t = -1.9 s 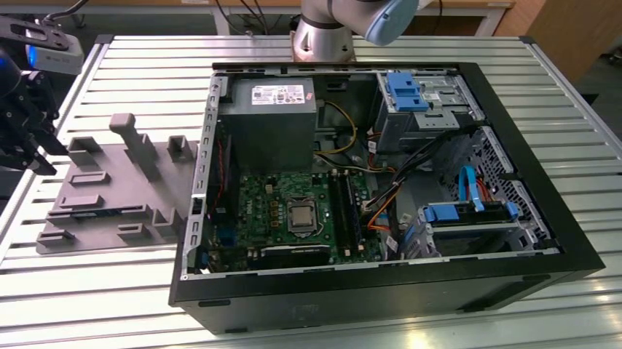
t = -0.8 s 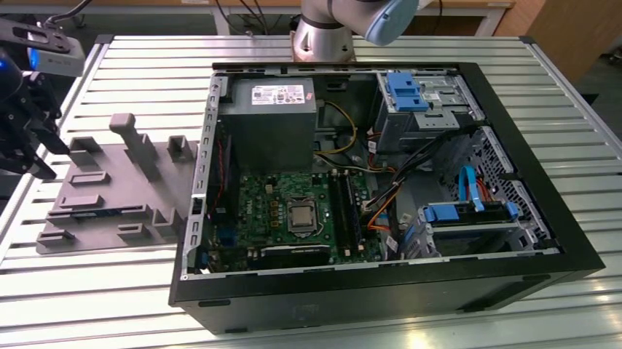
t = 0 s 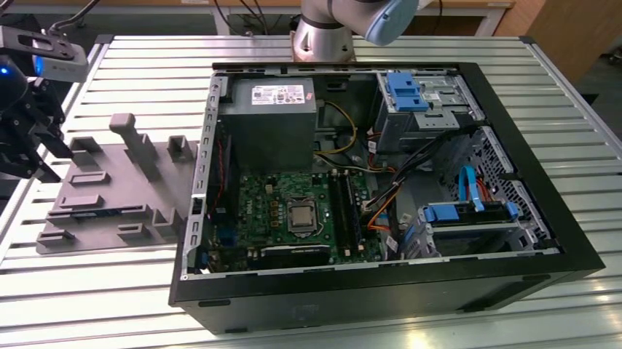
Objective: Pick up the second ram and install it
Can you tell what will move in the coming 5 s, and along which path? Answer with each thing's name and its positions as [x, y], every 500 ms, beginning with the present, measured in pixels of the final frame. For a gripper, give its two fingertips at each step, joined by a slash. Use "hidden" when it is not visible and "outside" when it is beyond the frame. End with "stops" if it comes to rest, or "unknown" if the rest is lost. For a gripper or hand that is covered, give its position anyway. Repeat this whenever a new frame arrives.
gripper: [68, 159]/[56, 182] [68, 159]/[56, 182] [69, 161]/[57, 183] [71, 165]/[59, 187] [73, 168]/[62, 190] [73, 169]/[62, 191] stops

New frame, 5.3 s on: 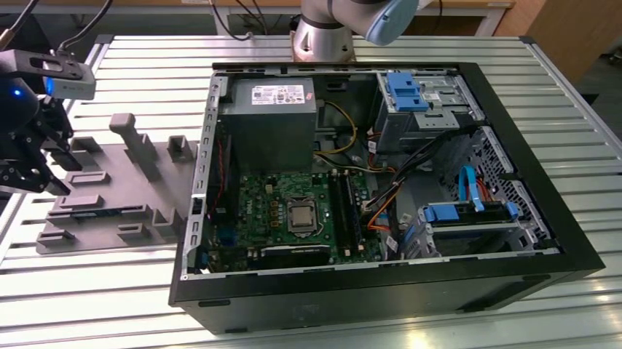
gripper: [77, 172]/[66, 194] [78, 173]/[67, 196] [80, 177]/[70, 199] [87, 188]/[77, 210] [85, 187]/[76, 209] stops

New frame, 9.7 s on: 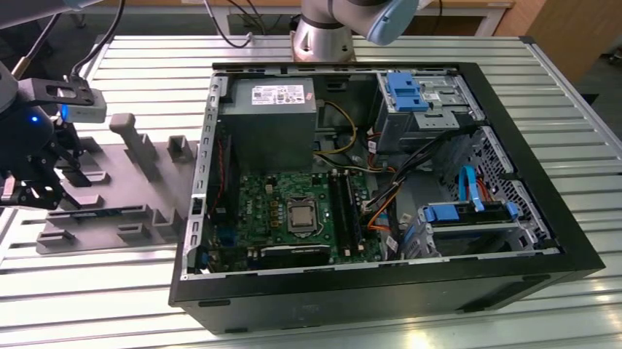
gripper: [86, 188]/[77, 209] [86, 188]/[76, 209] [87, 184]/[74, 213] [87, 181]/[72, 214] [88, 176]/[69, 218] [88, 171]/[65, 221] [88, 170]/[65, 221] [88, 171]/[65, 221] [88, 174]/[67, 219] [88, 176]/[69, 218] [88, 179]/[71, 216]

